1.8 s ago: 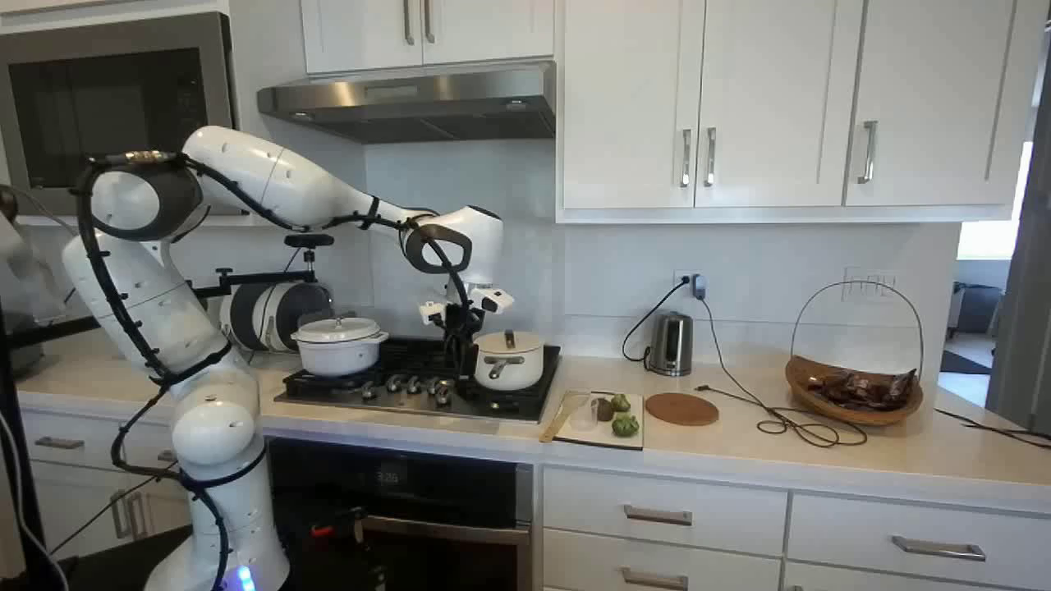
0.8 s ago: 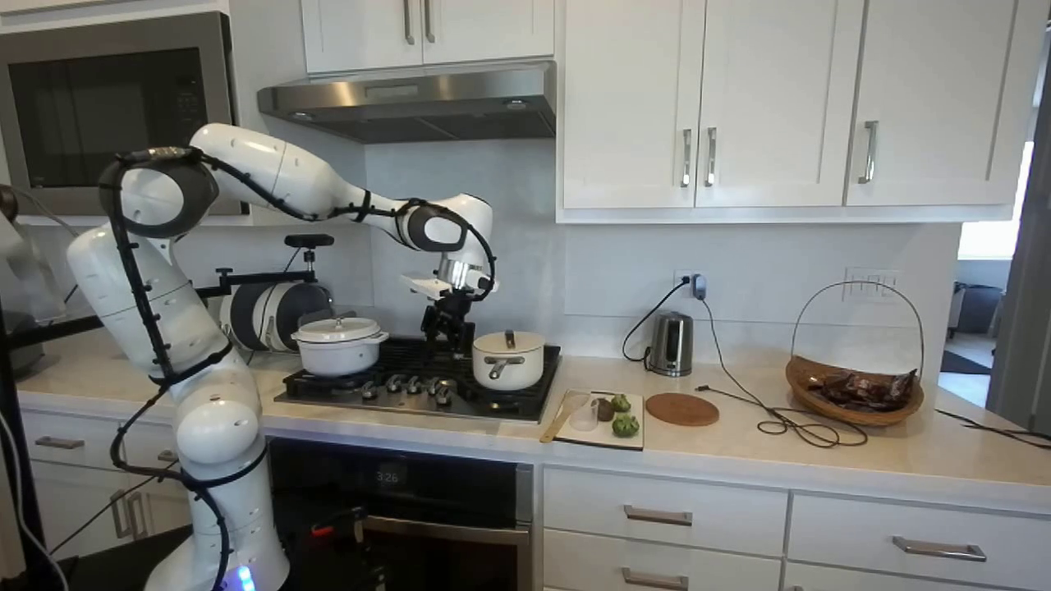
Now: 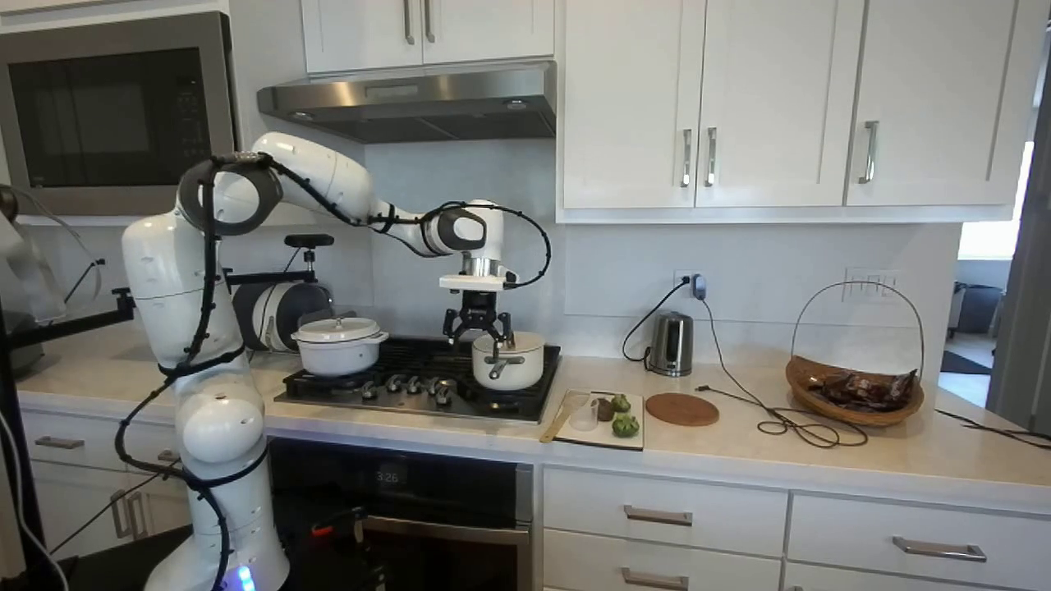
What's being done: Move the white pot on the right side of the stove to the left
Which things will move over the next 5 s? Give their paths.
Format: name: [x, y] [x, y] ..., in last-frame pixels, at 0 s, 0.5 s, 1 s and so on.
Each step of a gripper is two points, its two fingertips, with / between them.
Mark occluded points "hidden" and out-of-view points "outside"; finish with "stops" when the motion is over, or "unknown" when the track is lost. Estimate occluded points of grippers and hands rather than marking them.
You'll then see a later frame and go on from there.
gripper: [494, 359]/[457, 356] [518, 357]/[483, 358] [529, 367]/[493, 368] [526, 368]/[491, 368] [521, 367]/[487, 368] [518, 371]/[484, 371] [516, 372]/[490, 372] [519, 367]/[492, 368] stops

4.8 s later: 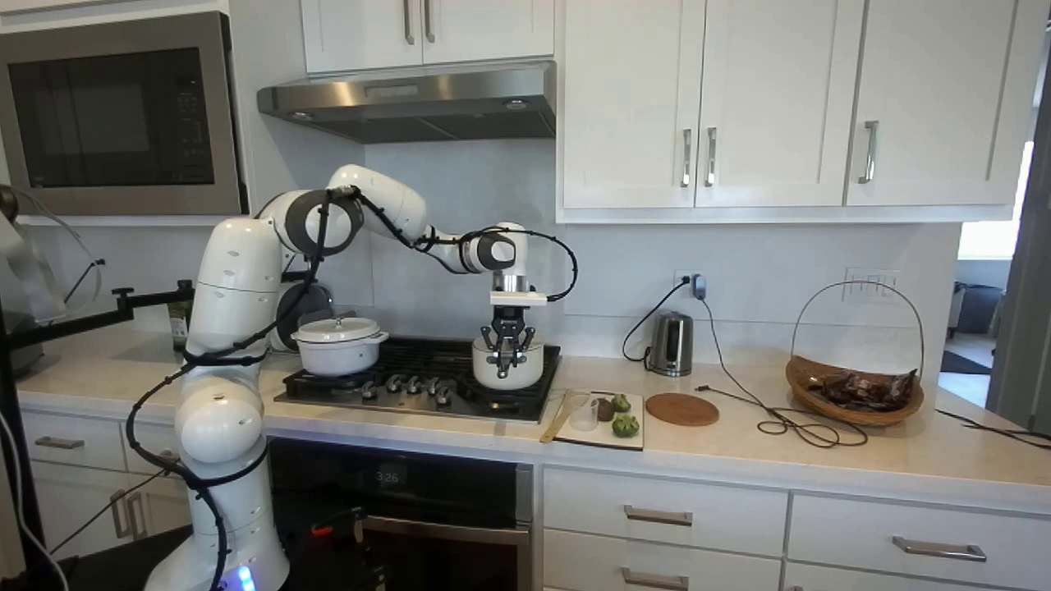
white saucepan with lid: [507, 361] [506, 360] [503, 359] [497, 358] [489, 356] [475, 354] [464, 352] [456, 351] [445, 350] [435, 349] [426, 348]
gripper: [514, 367]/[500, 367] [513, 367]/[499, 367] [509, 365]/[496, 365] [502, 363]/[489, 363] [497, 362]/[484, 362] [483, 359]/[470, 359] [472, 358]/[459, 357] [466, 357]/[453, 356] [454, 356]/[442, 354] [440, 355]/[428, 353] [428, 354]/[416, 351]

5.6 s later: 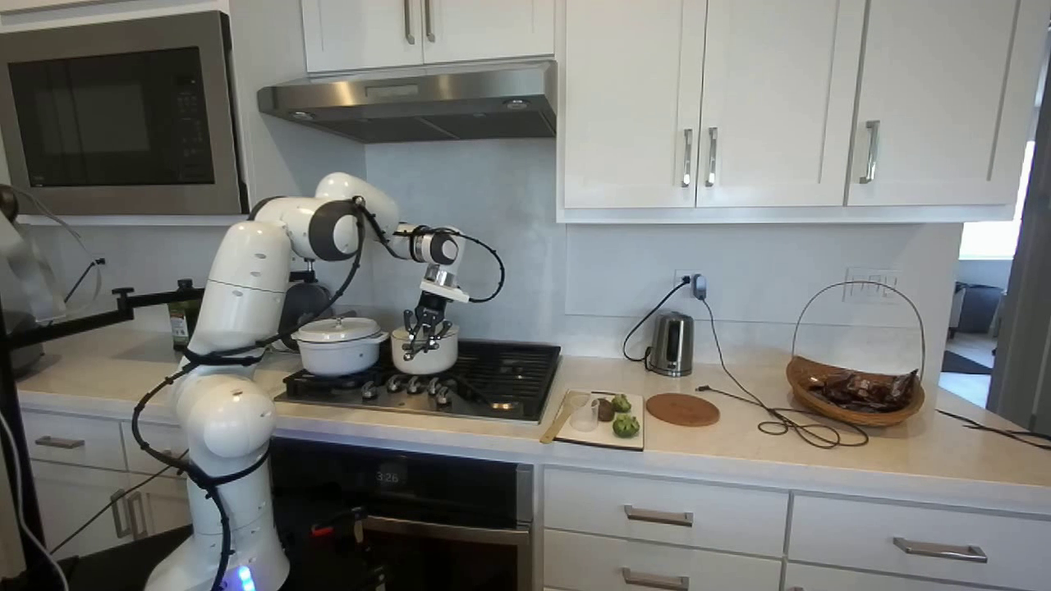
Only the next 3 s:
gripper: [424, 353]/[412, 350] [424, 352]/[412, 348] [428, 350]/[416, 347] [437, 348]/[412, 341] [439, 340]/[411, 332] [443, 321]/[414, 314] [447, 289]/[417, 284]

